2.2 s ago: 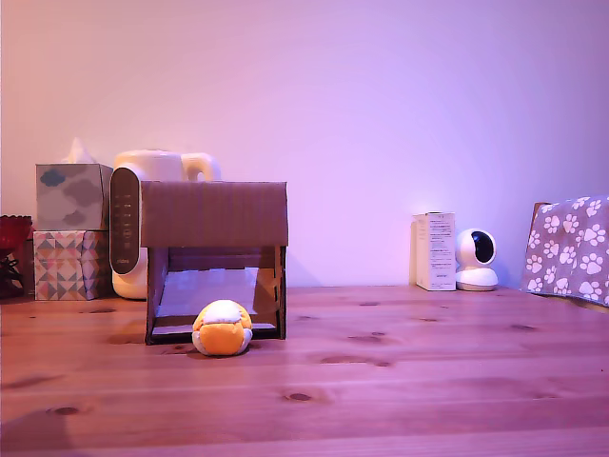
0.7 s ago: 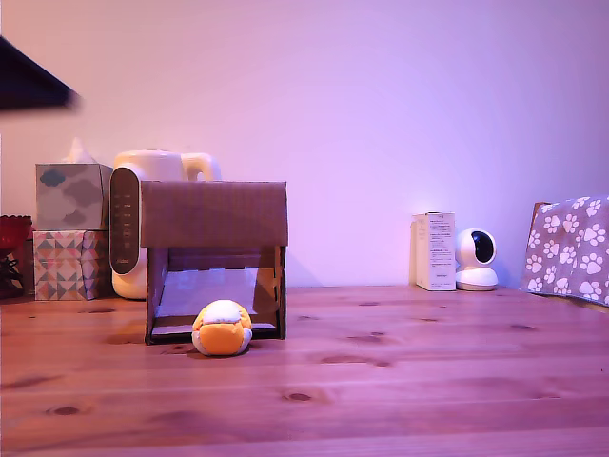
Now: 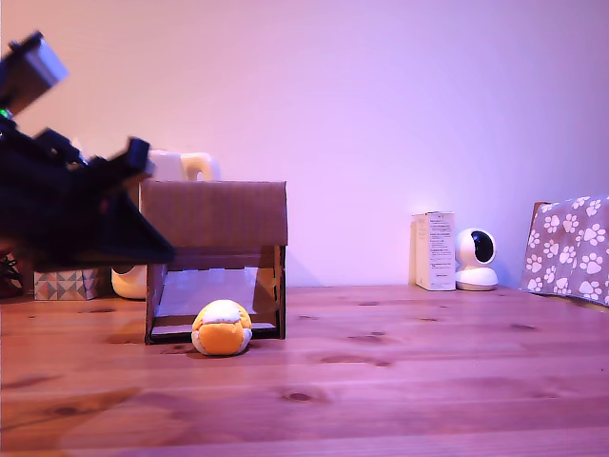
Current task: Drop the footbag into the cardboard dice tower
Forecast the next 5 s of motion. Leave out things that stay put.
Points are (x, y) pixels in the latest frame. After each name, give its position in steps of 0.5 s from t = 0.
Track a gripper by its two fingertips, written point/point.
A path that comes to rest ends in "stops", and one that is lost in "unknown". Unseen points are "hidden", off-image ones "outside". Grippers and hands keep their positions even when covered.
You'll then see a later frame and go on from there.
yellow and white footbag: (222, 328) (222, 328) (221, 328) (220, 327) (221, 327) (221, 286) (209, 154) (195, 60) (207, 104) (217, 140) (215, 256)
gripper: (173, 250)/(173, 250) (193, 259)/(228, 248) (193, 293)/(258, 285) (193, 328)/(257, 324) (207, 336)/(225, 334) (223, 311)/(235, 309) (207, 154)/(217, 150) (179, 71)/(190, 68) (210, 104)/(219, 102) (209, 152)/(217, 151) (196, 135)/(235, 125)

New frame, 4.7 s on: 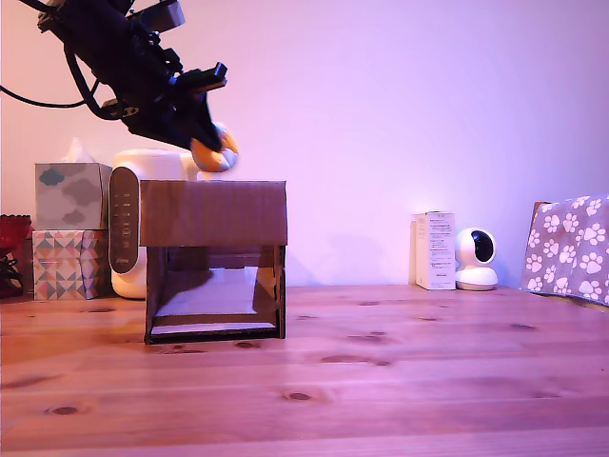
yellow and white footbag: (214, 148) (216, 328) (216, 328) (216, 328) (216, 328) (216, 328) (216, 328) (216, 328) (216, 326) (216, 323) (202, 251)
gripper: (209, 153)/(224, 150) (197, 118)/(227, 108) (201, 64)/(202, 63) (175, 153)/(176, 153) (124, 217)/(125, 216) (134, 216)/(134, 215) (154, 265)/(196, 251) (158, 286)/(214, 274) (192, 317)/(246, 310) (219, 335)/(233, 333) (209, 240)/(216, 238)

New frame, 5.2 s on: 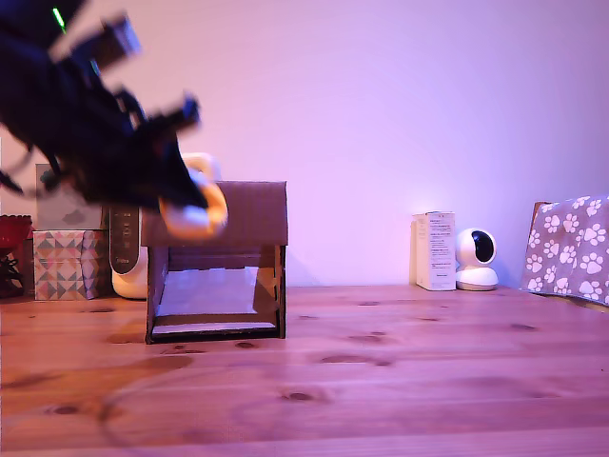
yellow and white footbag: (193, 204) (192, 115) (205, 48) (222, 135) hidden hidden (212, 327) stops
gripper: (198, 206)/(205, 203) (198, 101)/(205, 98) (208, 55)/(215, 53) (225, 141)/(231, 140) (214, 135)/(249, 127) (231, 111)/(236, 109) (228, 99)/(228, 98) (184, 137)/(184, 137) (134, 203)/(135, 203) (147, 227)/(154, 224) (160, 262)/(211, 249)

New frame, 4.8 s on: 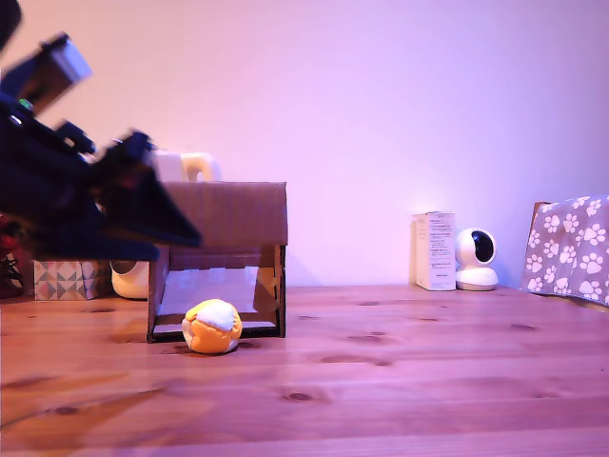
yellow and white footbag: (212, 327) (212, 327) (212, 326) (211, 326) (215, 264) (211, 164) (205, 55) (225, 107) (228, 146) (244, 326) (253, 328)
gripper: (160, 253)/(202, 238) (166, 274)/(219, 263) (186, 307)/(239, 304) (207, 326)/(224, 326) (227, 295)/(233, 294) (218, 160)/(222, 158) (199, 53)/(204, 51) (227, 125)/(232, 124) (228, 153)/(235, 151) (224, 130)/(252, 117) (229, 153)/(230, 153)

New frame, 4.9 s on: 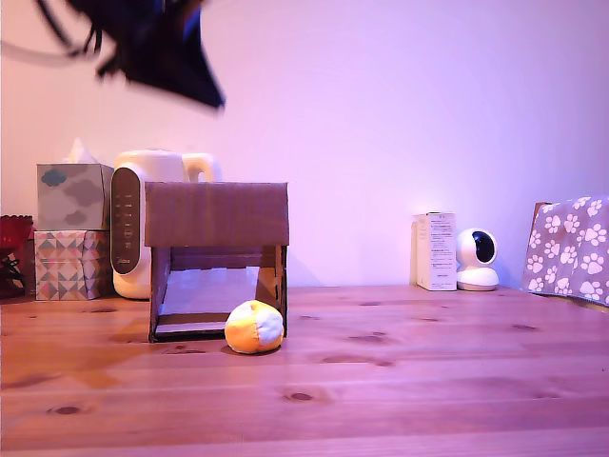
yellow and white footbag: (253, 328) (253, 328) (253, 328) (253, 328) (253, 328) (253, 328) (253, 328) (251, 328) (246, 326) (239, 282) (226, 176)
gripper: (227, 123)/(229, 122) (237, 203)/(237, 203) (194, 246)/(194, 246) (181, 203)/(181, 202) (226, 260)/(226, 260) (235, 251)/(275, 239) (236, 302)/(289, 299) (229, 327)/(276, 328) (242, 329)/(250, 329) (246, 264)/(252, 263) (214, 92)/(219, 89)

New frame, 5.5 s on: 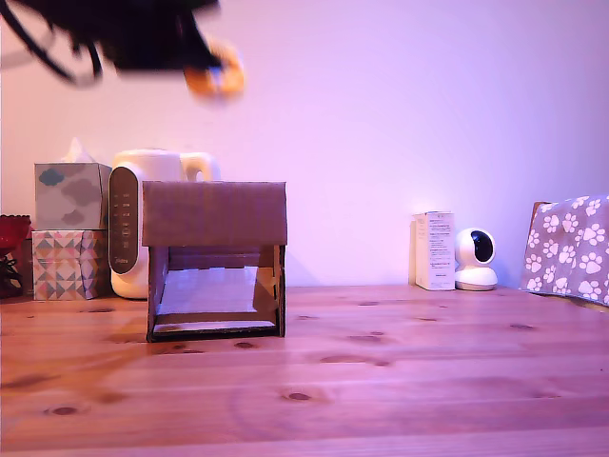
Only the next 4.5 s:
yellow and white footbag: (214, 70) (220, 108) (226, 147) (216, 308) (211, 328) stops
gripper: (214, 79)/(219, 78) (227, 95)/(232, 95) (230, 146)/(234, 145) (207, 131)/(251, 122) (219, 123)/(224, 122) (221, 148)/(222, 148) (184, 180)/(185, 180) (146, 236)/(146, 235) (170, 260)/(170, 260) (188, 281)/(196, 278)

